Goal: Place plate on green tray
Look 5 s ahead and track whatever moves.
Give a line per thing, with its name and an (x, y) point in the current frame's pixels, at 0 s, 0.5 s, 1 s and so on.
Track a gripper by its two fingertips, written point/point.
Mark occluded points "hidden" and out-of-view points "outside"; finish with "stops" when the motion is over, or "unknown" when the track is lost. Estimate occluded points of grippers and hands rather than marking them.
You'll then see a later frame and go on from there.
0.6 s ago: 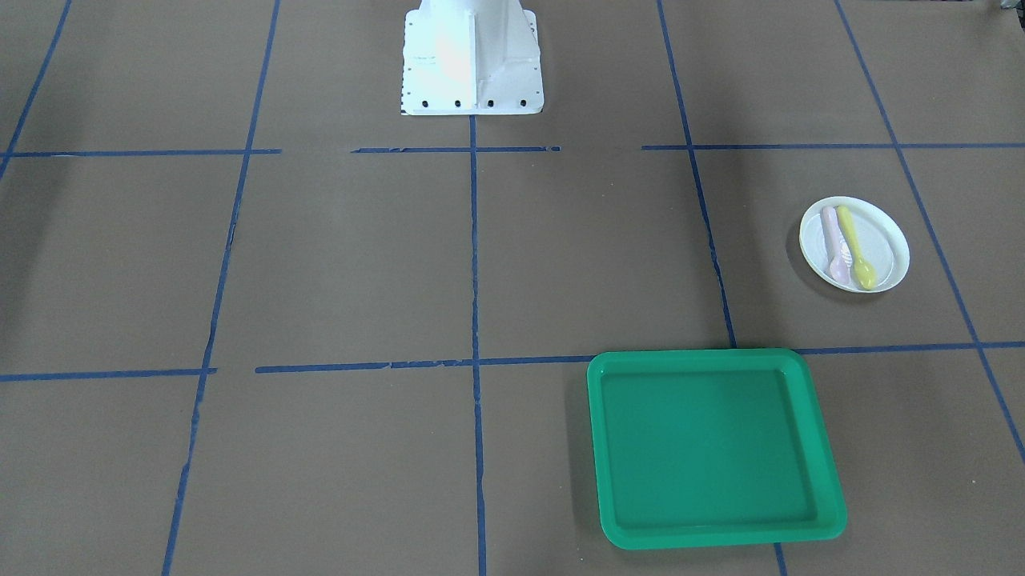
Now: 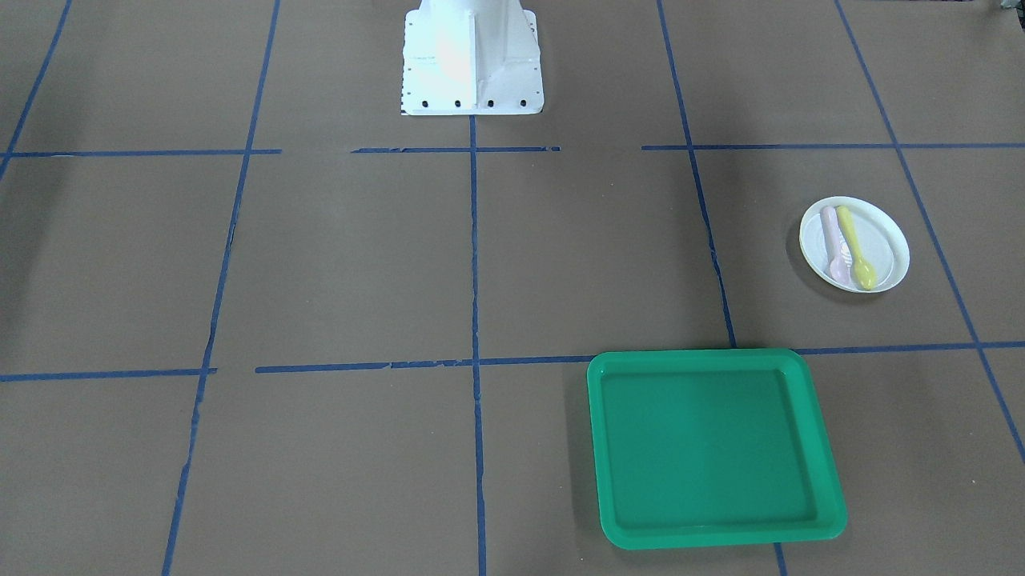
white plate: (854, 245) (854, 245) (854, 245) (854, 245) (854, 245) (854, 245) (822, 235) (789, 227) (725, 257) (715, 311) (709, 367)
yellow plastic spoon: (857, 248) (857, 248) (857, 248) (857, 248) (857, 248) (857, 248) (824, 238) (790, 230) (730, 262) (720, 314) (714, 368)
pink plastic spoon: (834, 245) (834, 245) (834, 245) (834, 245) (834, 245) (834, 245) (802, 235) (768, 227) (705, 261) (696, 317) (691, 374)
robot's left gripper: outside outside (994, 245)/(940, 237) (952, 249)/(901, 245) (937, 248)/(893, 245) (920, 249)/(882, 245) (895, 248)/(887, 248) (841, 235)/(839, 234) (778, 259)/(777, 259) (706, 343)/(705, 344) (725, 395)/(723, 395)

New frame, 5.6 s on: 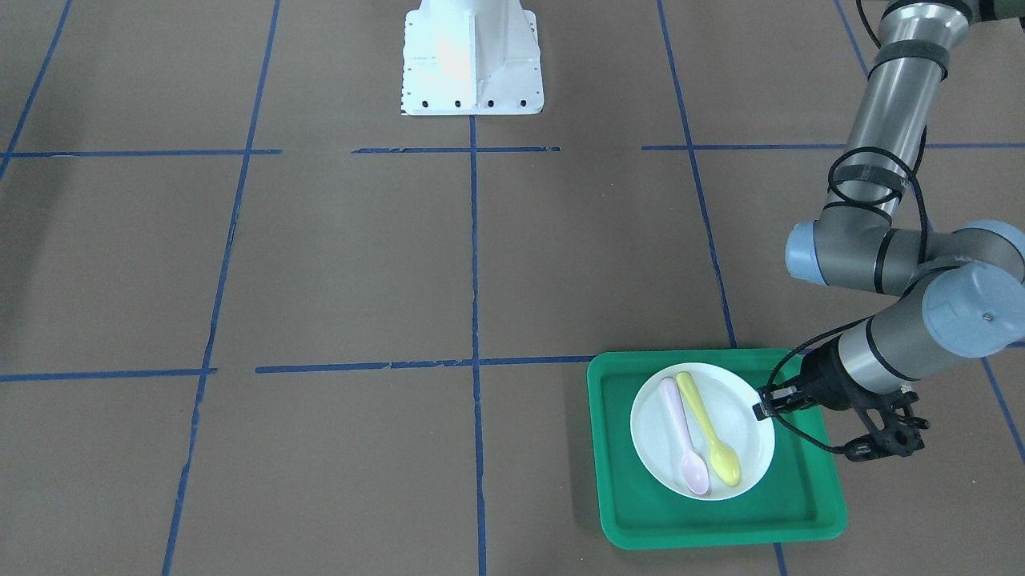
robot's left gripper: (761, 413)/(759, 414) (774, 421)/(772, 422) (791, 421)/(764, 425) (882, 382)/(829, 379) (1007, 324)/(945, 312) outside outside outside outside stops

